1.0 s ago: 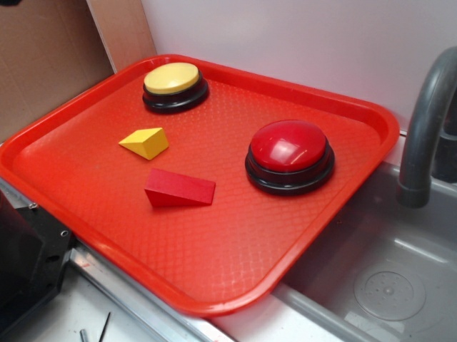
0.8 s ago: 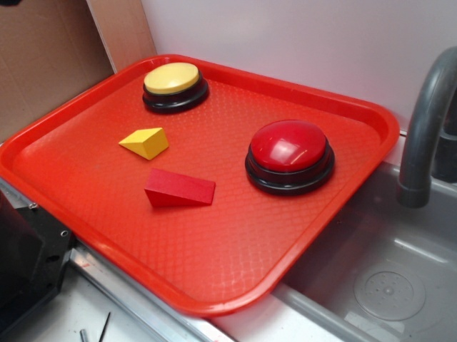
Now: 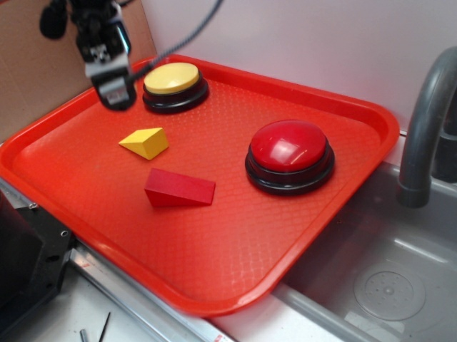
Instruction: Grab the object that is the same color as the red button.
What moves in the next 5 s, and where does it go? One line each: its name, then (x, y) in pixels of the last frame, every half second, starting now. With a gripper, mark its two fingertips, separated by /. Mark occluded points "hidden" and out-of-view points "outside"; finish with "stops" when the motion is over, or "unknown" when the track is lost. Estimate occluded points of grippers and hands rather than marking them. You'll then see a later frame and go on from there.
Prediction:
red wedge block: (177, 189) (177, 189) (177, 189) (174, 190) (168, 196) (170, 194) (172, 192) stops
robot's right gripper: (133, 62)/(136, 98) (167, 144)/(150, 183) (167, 144)/(150, 183) (163, 172)/(148, 217) (152, 191)/(134, 235) (157, 163)/(147, 203) (167, 142)/(184, 176) (183, 152)/(213, 178) (121, 189)/(146, 219) (100, 206)/(117, 242) (104, 191)/(121, 223)

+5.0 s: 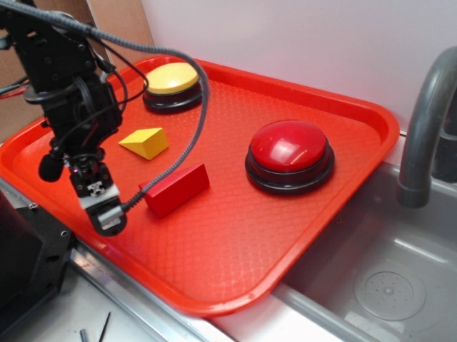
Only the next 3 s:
red wedge block: (175, 190) (175, 190) (175, 190) (175, 190) (176, 191) (174, 186) (151, 169)
robot's right gripper: (104, 191)/(121, 223) (108, 185)/(120, 220) (108, 185)/(120, 220) (128, 165)/(148, 196) (162, 166)/(184, 196) (174, 183)/(198, 210) (151, 180)/(162, 200)

